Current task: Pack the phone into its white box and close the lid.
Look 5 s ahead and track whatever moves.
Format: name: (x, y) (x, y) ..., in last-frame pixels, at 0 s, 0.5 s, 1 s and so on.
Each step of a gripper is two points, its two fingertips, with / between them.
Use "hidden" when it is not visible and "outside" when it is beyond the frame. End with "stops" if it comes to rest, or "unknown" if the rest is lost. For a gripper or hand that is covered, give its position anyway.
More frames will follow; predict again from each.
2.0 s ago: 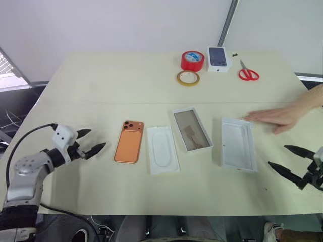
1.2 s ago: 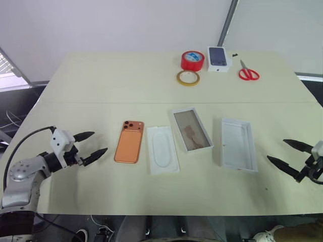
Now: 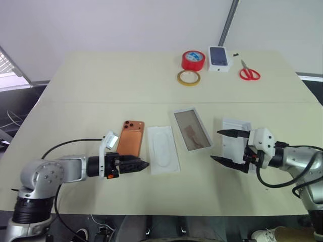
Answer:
white insert tray: (163, 150) (166, 150) (173, 144) (165, 142) (165, 143) (164, 144) (166, 145) (167, 145) (169, 145) (171, 144) (175, 141)
left gripper: (145, 162)/(150, 164) (169, 160)/(166, 162) (163, 159)/(162, 160) (153, 150)/(151, 152) (155, 154)/(153, 155) (158, 158)/(156, 159) (161, 159)/(159, 160) (160, 158)/(158, 159) (169, 156)/(167, 159) (173, 155)/(170, 157) (168, 154)/(167, 155)
right gripper: (217, 132)/(210, 156) (218, 131)/(210, 154) (220, 127)/(211, 150) (207, 134)/(201, 157) (203, 134)/(198, 157) (198, 134)/(195, 157) (198, 133)/(194, 156) (198, 132)/(194, 155) stops

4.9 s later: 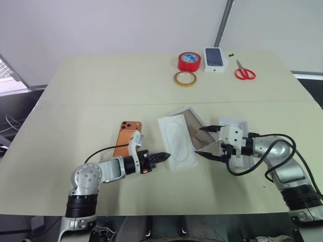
orange phone: (127, 142) (120, 140) (118, 138) (120, 139) stops
white insert tray: (177, 142) (164, 139) (160, 127) (159, 117) (160, 119) (163, 121) (168, 125) (174, 136) (177, 138) stops
white box base with brown interior: (193, 130) (193, 129) (200, 126) (181, 133) (178, 136) (181, 138) stops
white box lid with orange phone picture: (236, 144) (235, 144) (246, 146) (230, 156) (228, 158) (235, 158) (240, 154) stops
left gripper: (171, 155)/(170, 156) (157, 150)/(156, 151) (155, 140)/(154, 141) (155, 130)/(154, 131) (156, 132)/(155, 133) (159, 134)/(158, 135) (163, 137)/(162, 138) (170, 144)/(169, 145) (166, 137)/(165, 139) (137, 132)/(144, 135) (128, 128)/(138, 131)
right gripper: (199, 129)/(194, 152) (201, 137)/(199, 160) (195, 146)/(195, 148) (175, 152)/(175, 155) (176, 147)/(176, 162) (195, 153)/(195, 170) (207, 149)/(207, 165) (203, 129)/(201, 146) (186, 128)/(185, 135) (177, 141)/(177, 143) (179, 144)/(180, 145)

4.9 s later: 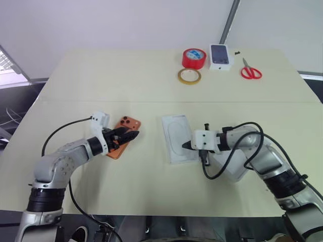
orange phone: (121, 137) (118, 138) (117, 138) (118, 140) (120, 140) (120, 140) (121, 140) (129, 134) (135, 134) (137, 134) (140, 131)
white insert tray: (179, 139) (177, 139) (177, 139) (177, 139) (177, 139) (177, 139) (177, 139) (177, 139) (177, 139) (177, 137) (172, 135)
white box base with brown interior: (180, 139) (177, 140) (177, 140) (177, 140) (177, 140) (177, 140) (177, 140) (177, 140) (177, 140) (178, 138) (172, 136)
left gripper: (129, 129)/(139, 132) (125, 126)/(134, 128) (112, 130)/(109, 132) (119, 135)/(116, 136) (126, 139)/(123, 140) (127, 141)/(125, 142) (127, 143)/(126, 144) (134, 134)/(133, 136) (140, 134)/(139, 135) (143, 134)/(141, 135) (145, 131)/(144, 132)
right gripper: (182, 146)/(182, 147) (169, 138)/(169, 139) (136, 133)/(136, 134) (135, 141)/(135, 142) (134, 140)/(134, 142) (135, 140)/(135, 141) (136, 139)/(136, 141) (158, 132)/(157, 150) (180, 148)/(181, 166) (179, 154)/(180, 162) (171, 156)/(172, 159)

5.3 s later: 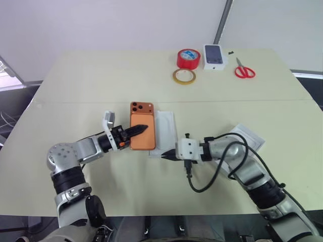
orange phone: (142, 126) (145, 126) (151, 130) (155, 133) (158, 134) (159, 134) (159, 136) (183, 137) (202, 139) (203, 143) (202, 142)
white insert tray: (163, 134) (159, 136) (159, 136) (159, 136) (159, 136) (159, 136) (159, 136) (183, 137) (202, 139) (203, 143) (202, 143)
white box base with brown interior: (163, 135) (159, 137) (159, 137) (159, 137) (159, 137) (159, 137) (159, 137) (183, 138) (202, 140) (203, 144) (203, 143)
white box lid with orange phone picture: (237, 151) (237, 151) (237, 151) (237, 151) (237, 151) (237, 151) (237, 151) (242, 156) (247, 162) (249, 166) (249, 166)
left gripper: (148, 126)/(146, 128) (150, 126)/(148, 127) (159, 126)/(157, 128) (163, 128)/(160, 130) (163, 133)/(160, 135) (150, 130)/(148, 131) (135, 126)/(135, 127) (165, 135)/(164, 136) (188, 142)/(188, 143) stops
right gripper: (161, 155)/(161, 157) (158, 143)/(159, 169) (178, 129)/(175, 151) (187, 124)/(182, 144) (181, 124)/(176, 144) (180, 125)/(176, 139) (178, 128)/(178, 129) (198, 131)/(198, 133) (215, 137)/(215, 139) (217, 147)/(217, 148) (216, 146)/(217, 147)

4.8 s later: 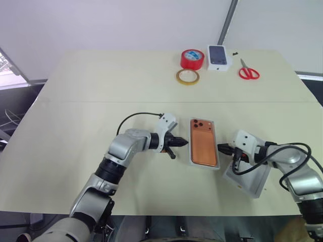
white box lid with orange phone picture: (249, 166) (249, 166) (266, 171) (274, 173) (275, 173) (275, 173) (275, 173) (264, 167) (249, 140) (231, 102) (191, 110)
left gripper: (189, 142)/(188, 143) (185, 142)/(184, 143) (178, 134)/(177, 135) (164, 129)/(168, 136) (152, 124)/(157, 143) (149, 127)/(152, 151) (152, 133)/(154, 158) (154, 132)/(157, 157) (154, 129)/(159, 153) (155, 124)/(162, 147) (155, 119)/(163, 140)
right gripper: (217, 146)/(218, 147) (215, 147)/(216, 148) (230, 164)/(231, 165) (238, 147)/(234, 156) (254, 141)/(237, 153) (260, 156)/(239, 164) (260, 170)/(236, 175) (252, 174)/(246, 177) (239, 149)/(237, 150) (223, 108)/(221, 106) (188, 116)/(186, 114)

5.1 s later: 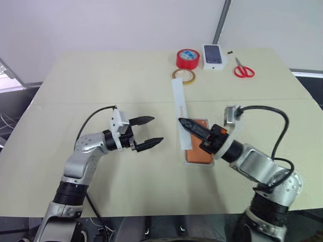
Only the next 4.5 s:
white box base with brown interior: (201, 143) (201, 143) (201, 143) (201, 143) (201, 143) (203, 144) (205, 144) (207, 144) (208, 144) hidden
white box lid with orange phone picture: (182, 114) (178, 134) (178, 135) (192, 136) (193, 139) (197, 141) (202, 141) (207, 142) stops
left gripper: (155, 118)/(164, 138) (159, 130)/(163, 138) (173, 138)/(173, 139) (187, 136)/(187, 137) (180, 132)/(180, 134) (180, 135)/(180, 136) (185, 135)/(185, 136) (191, 135)/(191, 136) (193, 121)/(193, 122) (204, 129)/(203, 130)
right gripper: (180, 120)/(178, 118) (175, 136)/(174, 134) (176, 134)/(174, 132) (209, 127)/(207, 124) (216, 129)/(215, 128) (212, 131)/(212, 129) (216, 132)/(215, 131) (221, 135)/(220, 133) (224, 128)/(224, 126) (208, 144)/(207, 145)

